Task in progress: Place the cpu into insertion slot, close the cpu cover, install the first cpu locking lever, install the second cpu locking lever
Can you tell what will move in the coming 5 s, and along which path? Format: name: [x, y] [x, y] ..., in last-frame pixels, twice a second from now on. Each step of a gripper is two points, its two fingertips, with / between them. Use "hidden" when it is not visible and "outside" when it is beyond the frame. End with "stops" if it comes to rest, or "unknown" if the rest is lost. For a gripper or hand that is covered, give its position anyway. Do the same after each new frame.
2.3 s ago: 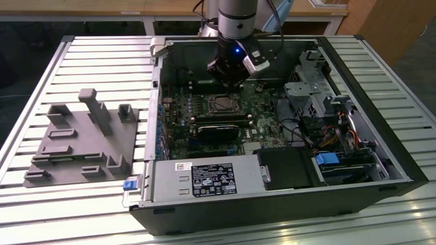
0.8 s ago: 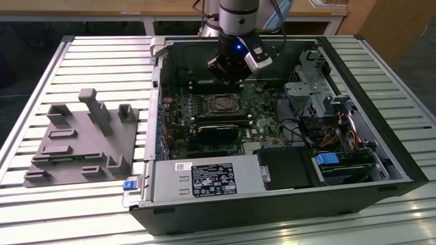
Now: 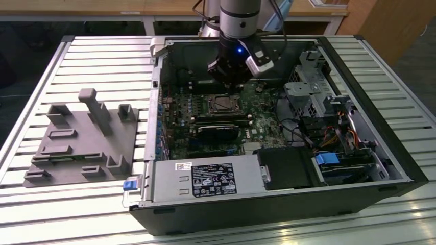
gripper: [232, 97]/[231, 97] [232, 97]/[232, 97] [232, 94]/[232, 94] [232, 94]/[232, 94] [232, 93]/[232, 93] [232, 93]/[232, 93] [233, 97]/[232, 97] [233, 100]/[233, 100] [234, 103]/[233, 103] stops

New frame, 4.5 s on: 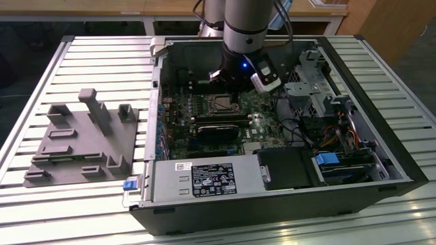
gripper: [234, 105]/[234, 105] [234, 106]/[234, 106] [233, 108]/[233, 108] [231, 109]/[231, 109] [228, 111]/[228, 111] [221, 112]/[221, 112] [218, 114]/[218, 114] [217, 116]/[217, 116] [216, 117]/[216, 117] stops

